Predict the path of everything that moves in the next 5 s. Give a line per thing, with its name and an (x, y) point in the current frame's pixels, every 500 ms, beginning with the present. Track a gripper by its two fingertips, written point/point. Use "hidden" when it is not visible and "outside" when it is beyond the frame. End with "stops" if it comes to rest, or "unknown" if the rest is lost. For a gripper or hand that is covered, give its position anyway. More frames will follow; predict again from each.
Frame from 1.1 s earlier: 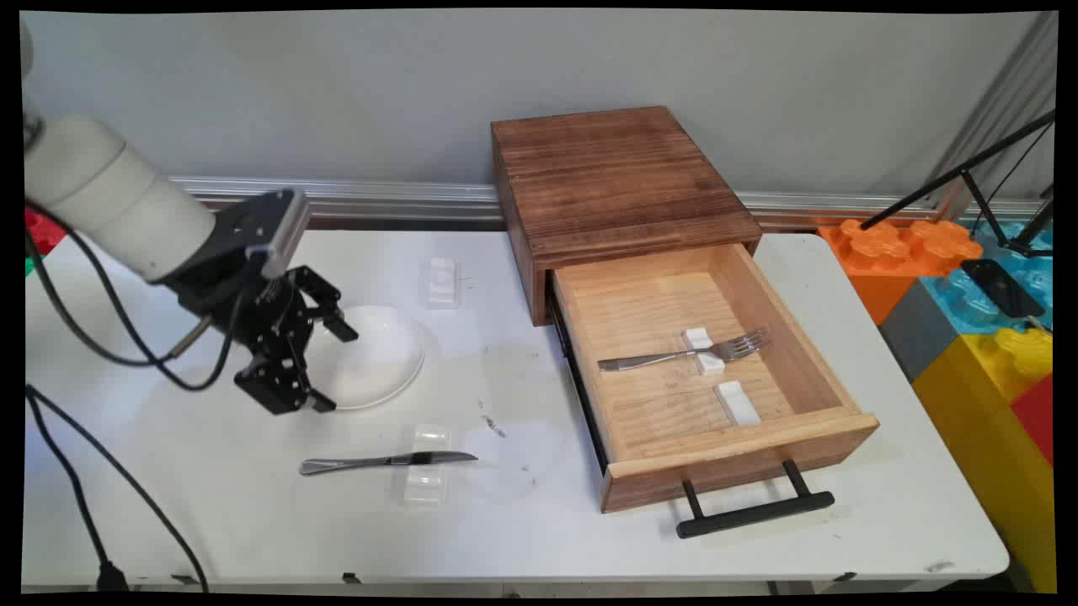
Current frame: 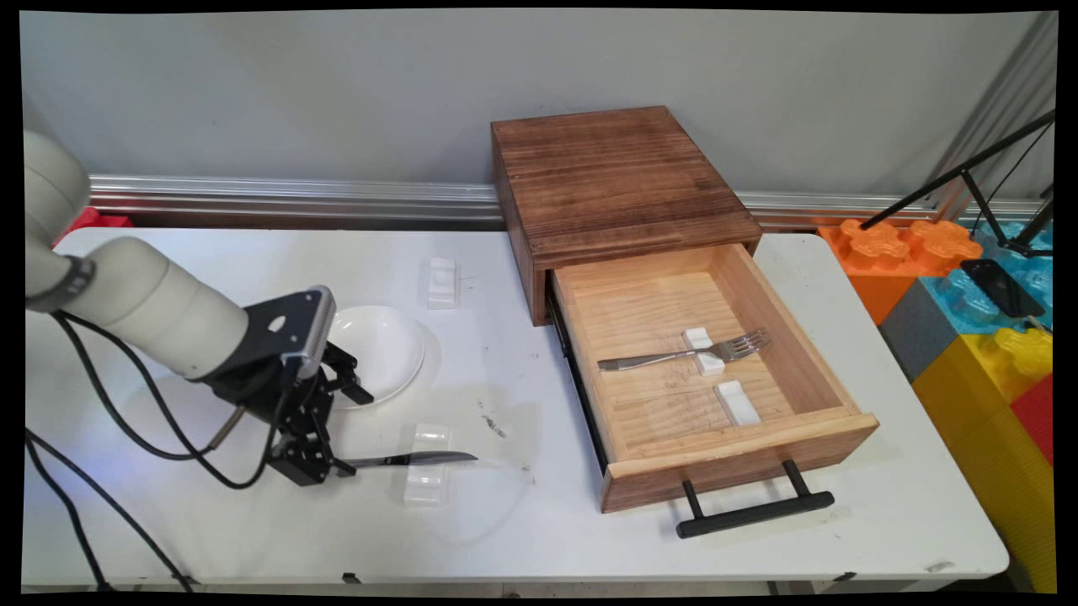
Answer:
silver table knife: (389, 461) (389, 461) (389, 461) (389, 460) (387, 455) (381, 446) (384, 425) (409, 397) (499, 369) (601, 350) (664, 351)
black robot gripper: (352, 473)/(371, 401) (364, 482)/(380, 411) (375, 489)/(390, 420) (385, 481)/(394, 432) (388, 462)/(394, 451) (382, 455)/(387, 442) (383, 436)/(388, 422) (407, 411)/(412, 395) (495, 384)/(497, 367) (596, 363)/(595, 348) (660, 366)/(657, 349)

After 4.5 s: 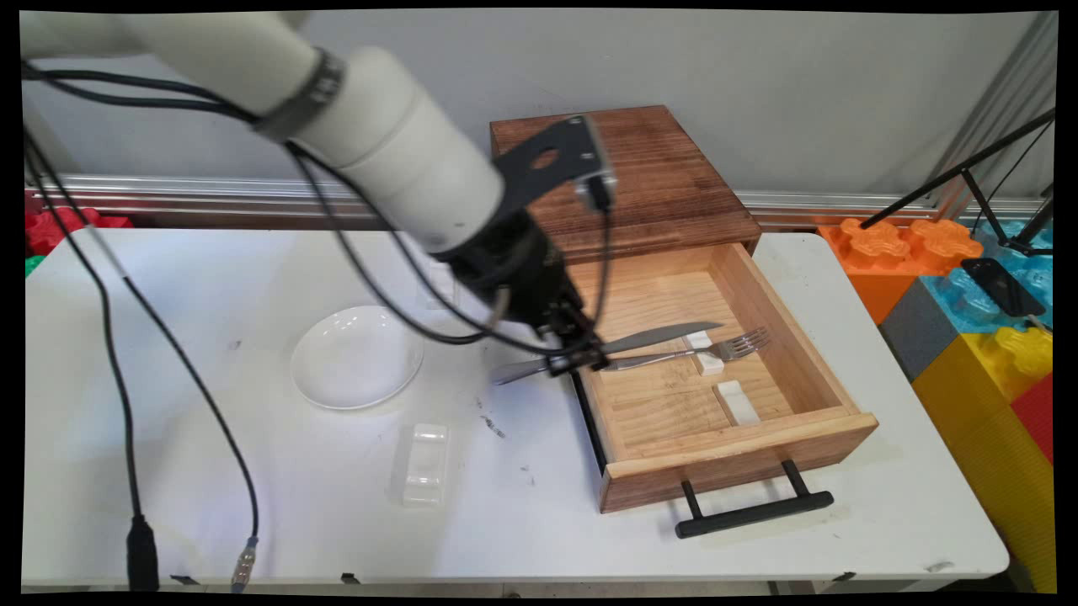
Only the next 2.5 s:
silver table knife: (608, 348) (668, 351) (717, 358) (727, 374) (726, 384) (725, 393)
black robot gripper: (603, 362)/(601, 347) (664, 366)/(661, 350) (712, 373)/(707, 357) (721, 387)/(716, 372) (721, 398)/(716, 382) (721, 405)/(716, 390)

